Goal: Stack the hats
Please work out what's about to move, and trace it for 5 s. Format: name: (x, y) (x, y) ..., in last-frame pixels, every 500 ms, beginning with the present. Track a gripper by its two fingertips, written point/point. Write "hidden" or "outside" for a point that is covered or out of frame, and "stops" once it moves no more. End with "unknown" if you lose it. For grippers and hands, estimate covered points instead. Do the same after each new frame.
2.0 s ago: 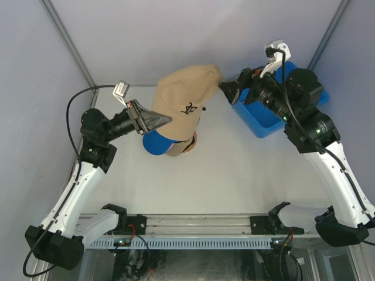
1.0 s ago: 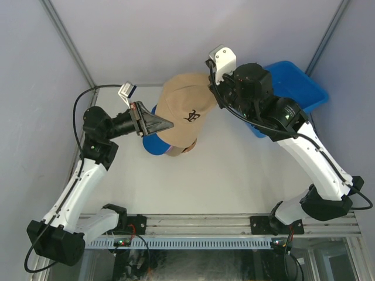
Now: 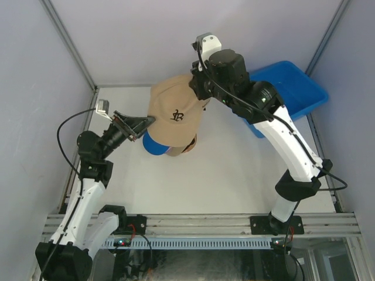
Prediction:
tan cap with black logo: (176, 111) (168, 114) (164, 116) (164, 121) (165, 122) (166, 123) (166, 127) stops
robot's left gripper: (154, 120)/(154, 117) (141, 121)/(140, 118) (134, 117)/(134, 116) (135, 121)/(135, 119) (138, 124)/(138, 122) (140, 125)/(140, 122) (141, 127)/(141, 125) (142, 123)/(142, 121) (144, 123)/(144, 120) (145, 122)/(145, 119) (140, 120)/(141, 117)
robot's right gripper: (192, 83)/(193, 83) (179, 89)/(180, 89) (177, 92)/(178, 92) (175, 97)/(176, 97) (174, 102)/(175, 101) (177, 99)/(186, 97) (200, 88)/(209, 89) (187, 94)/(195, 95) (177, 98)/(185, 98) (182, 104)/(183, 104) (183, 103)/(183, 103)

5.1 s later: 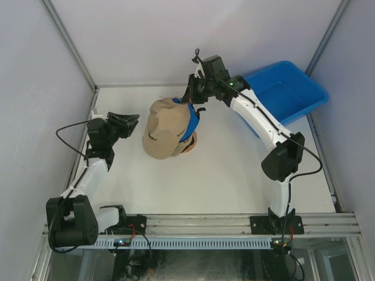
robot's left gripper: (137, 120)/(138, 115) (140, 142)/(141, 136) (149, 151)/(150, 144) (148, 156)/(149, 149) (152, 155)/(153, 148) (151, 152)/(152, 145) (141, 144)/(141, 140) (137, 144)/(137, 142) (133, 142)/(133, 140) (139, 138)/(139, 134) (148, 110)/(148, 104)
robot's right gripper: (183, 102)/(183, 102) (183, 99)/(183, 99) (182, 98)/(182, 98) (181, 98)/(182, 98) (181, 98)/(181, 98) (181, 99)/(181, 99) (181, 100)/(181, 100) (181, 102)/(181, 102) (185, 104)/(186, 104) (190, 103)/(191, 103) (191, 105)/(191, 105)

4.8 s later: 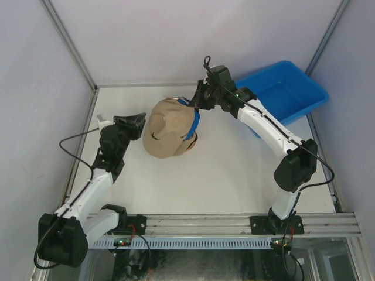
robot's left gripper: (144, 119)/(144, 114) (159, 107)/(160, 101) (164, 100)/(164, 100) (166, 98)/(166, 98) (168, 98)/(168, 98) (169, 98)/(169, 98) (169, 98)/(169, 98) (168, 98)/(168, 98) (169, 95)/(169, 95) (168, 93)/(169, 92) (151, 95)/(152, 90)
robot's right gripper: (191, 105)/(191, 105) (192, 106)/(192, 106) (192, 100)/(195, 100) (182, 92)/(186, 91) (179, 100)/(183, 99) (182, 96)/(186, 95) (180, 99)/(185, 97) (180, 101)/(185, 98) (182, 99)/(186, 97) (184, 98)/(184, 98) (189, 97)/(189, 97)

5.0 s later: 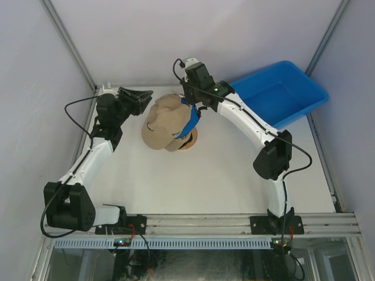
tan cap with black logo: (166, 121) (166, 117) (169, 116) (171, 115) (173, 115) (174, 114) (175, 112) (176, 112) (177, 111) (177, 111) (179, 110)
blue cap: (173, 121) (174, 119) (176, 118) (177, 117) (178, 117) (179, 117) stops
khaki cap with black lettering: (176, 133) (176, 131) (178, 129) (179, 129) (180, 129) (180, 129) stops
wooden hat stand: (182, 135) (183, 133) (186, 133) (187, 133) (189, 133) (189, 133) stops
robot's left gripper: (151, 96)/(152, 92) (150, 114)/(151, 109) (146, 119)/(148, 114) (142, 135)/(144, 128) (147, 134)/(149, 128) (148, 130)/(149, 123) (147, 121)/(148, 114) (149, 120)/(150, 115) (149, 119)/(150, 115) (150, 117)/(150, 115) (151, 116)/(151, 114)
robot's right gripper: (189, 97)/(190, 97) (191, 96)/(192, 95) (195, 98)/(195, 97) (199, 102)/(200, 102) (203, 102)/(203, 102) (205, 103)/(206, 103) (207, 109)/(207, 109) stops

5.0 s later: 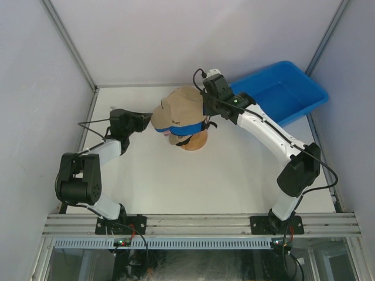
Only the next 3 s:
robot's left gripper: (151, 116)/(151, 114) (152, 116)/(152, 114) (153, 119)/(154, 115) (152, 120)/(153, 115) (149, 119)/(150, 113) (134, 119)/(136, 113) (114, 137)/(118, 132)
robot's right gripper: (208, 109)/(209, 109) (207, 118)/(208, 118) (206, 124)/(211, 122) (206, 120)/(218, 117) (207, 118)/(219, 115) (218, 110)/(233, 108) (247, 102)/(271, 109)

